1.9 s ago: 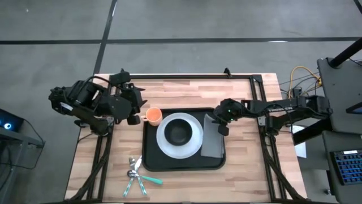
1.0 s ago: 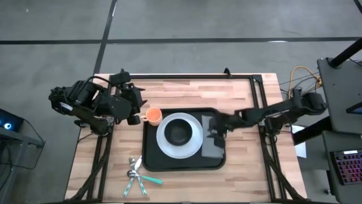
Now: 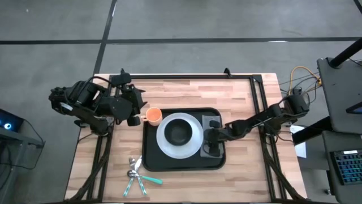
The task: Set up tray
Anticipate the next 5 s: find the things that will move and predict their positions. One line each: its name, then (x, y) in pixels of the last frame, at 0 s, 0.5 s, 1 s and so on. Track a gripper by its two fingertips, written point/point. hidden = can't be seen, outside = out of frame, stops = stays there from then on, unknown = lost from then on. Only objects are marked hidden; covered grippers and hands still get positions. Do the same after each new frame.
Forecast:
teal-handled spoon: (145, 177) (145, 177) (145, 177) (145, 177) (145, 177) (145, 177) (145, 177) (145, 177) (145, 177) (145, 176) (154, 173)
robot's left gripper: (145, 91)/(147, 100) (145, 92)/(147, 101) (144, 108)/(147, 116) (131, 132)/(136, 136) (134, 153)/(140, 156) (139, 170)/(141, 178) (140, 171)/(139, 178) (143, 174)/(142, 181) (144, 173)/(144, 181) (143, 174)/(143, 179) (149, 177)/(149, 178)
robot's right gripper: (204, 144)/(204, 139) (204, 144)/(204, 140) (206, 140)/(206, 135) (210, 131)/(210, 123) (212, 133)/(212, 126) (213, 136)/(213, 129) (212, 147)/(211, 139) (211, 148)/(209, 141) (210, 148)/(209, 141) (210, 148)/(209, 141) (211, 145)/(210, 139)

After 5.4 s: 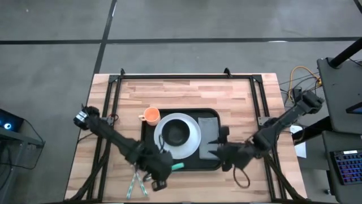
teal-handled spoon: (163, 171) (163, 168) (161, 166) (163, 161) (166, 157) (169, 158) (171, 159) (175, 160) (194, 150) (203, 150) (212, 151)
robot's left gripper: (162, 172)/(163, 173) (164, 164)/(165, 165) (161, 166)/(161, 167) (161, 159)/(162, 160) (167, 158)/(168, 159) (168, 158)/(169, 159) (169, 160)/(170, 160) (171, 158)/(173, 163) (178, 137)/(178, 146) (188, 134)/(187, 142) (199, 134)/(199, 142)
robot's right gripper: (208, 150)/(208, 143) (193, 153)/(193, 146) (180, 156)/(180, 151) (193, 158)/(192, 152) (180, 161)/(179, 155) (173, 160)/(173, 154) (173, 157)/(172, 155) (177, 156)/(177, 155) (197, 149)/(197, 148) (210, 141)/(210, 140) (212, 144)/(212, 143)

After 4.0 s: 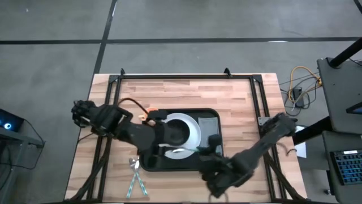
teal-handled spoon: (194, 150) (203, 150) (212, 151) (222, 152) (210, 151) (196, 154) (189, 154) (193, 145) (191, 135) stops
robot's left gripper: (178, 137)/(178, 146) (188, 134)/(187, 142) (199, 134)/(199, 142) (202, 137)/(202, 145) (195, 141)/(195, 149) (195, 148)/(194, 156) (195, 151)/(194, 154) (195, 137)/(195, 139) (188, 120)/(189, 122) (189, 123)/(190, 124) (189, 123)/(190, 125)
robot's right gripper: (197, 149)/(197, 148) (210, 141)/(210, 140) (212, 144)/(212, 143) (212, 149)/(212, 147) (202, 151)/(202, 150) (188, 155)/(188, 154) (182, 157)/(182, 155) (189, 142)/(191, 136) (185, 131)/(187, 127) (183, 131)/(185, 127) (187, 126)/(190, 122)

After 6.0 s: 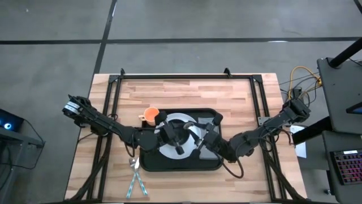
teal-handled spoon: (195, 137) (204, 137) (213, 137) (220, 139) (216, 138) (215, 136) (214, 139) stops
robot's left gripper: (189, 123)/(190, 124) (189, 121)/(190, 123) (187, 122)/(189, 128) (182, 130)/(183, 137) (175, 136)/(175, 143) (172, 135)/(172, 143) (172, 135)/(172, 142) (164, 131)/(166, 138) (148, 167)/(145, 173) (139, 172)/(139, 177) (132, 177)/(135, 180)
robot's right gripper: (185, 125)/(188, 121) (185, 125)/(185, 124) (198, 121)/(198, 121) (217, 130)/(217, 130) (214, 135)/(214, 135) (213, 132)/(214, 131) (211, 135)/(211, 135) (212, 136)/(212, 136) (210, 136)/(211, 135) (212, 137)/(213, 135) (215, 138)/(215, 135)

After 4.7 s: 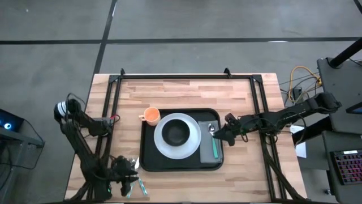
black tray: (182, 140) (182, 140) (182, 140) (184, 140) (189, 139) stops
gray napkin: (210, 142) (210, 142) (210, 142) (212, 141) (217, 139) stops
knife with patterned handle: (134, 177) (134, 177) (134, 177) (135, 177) (136, 176) (139, 163) (152, 138) (175, 119) (190, 117) (192, 120) (193, 123)
robot's left gripper: (138, 174)/(139, 178) (130, 183)/(133, 185) (131, 183)/(133, 185) (132, 184)/(134, 185) (132, 184)/(133, 185) (134, 175)/(134, 175) (152, 142)/(153, 143) (173, 119)/(174, 119) (189, 120)/(190, 121) (189, 124)/(190, 125) (189, 125)/(190, 126)
robot's right gripper: (213, 137)/(213, 134) (215, 139)/(215, 135) (216, 138)/(215, 133) (216, 138)/(215, 133) (218, 136)/(216, 132) (218, 137)/(216, 132) (218, 123)/(217, 117) (209, 125)/(209, 118) (195, 131)/(195, 123) (192, 131)/(192, 123) (191, 134)/(192, 126)

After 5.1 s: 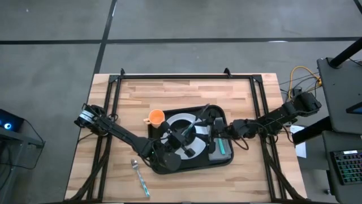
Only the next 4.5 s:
knife with patterned handle: (193, 124) (198, 125) (217, 128) (222, 131) (220, 132) (216, 134) (213, 135) (212, 136) (210, 137) (209, 138)
robot's left gripper: (189, 126)/(190, 127) (190, 127)/(191, 128) (182, 130)/(185, 135) (172, 142)/(174, 149) (171, 146)/(172, 153) stops
robot's right gripper: (191, 133)/(192, 125) (189, 126)/(189, 123) (207, 131)/(207, 131) (220, 138)/(220, 138) (217, 138)/(217, 138) (212, 139)/(212, 139) (211, 139)/(212, 139) (209, 139)/(210, 139) (212, 139)/(212, 139) (212, 142)/(213, 141)

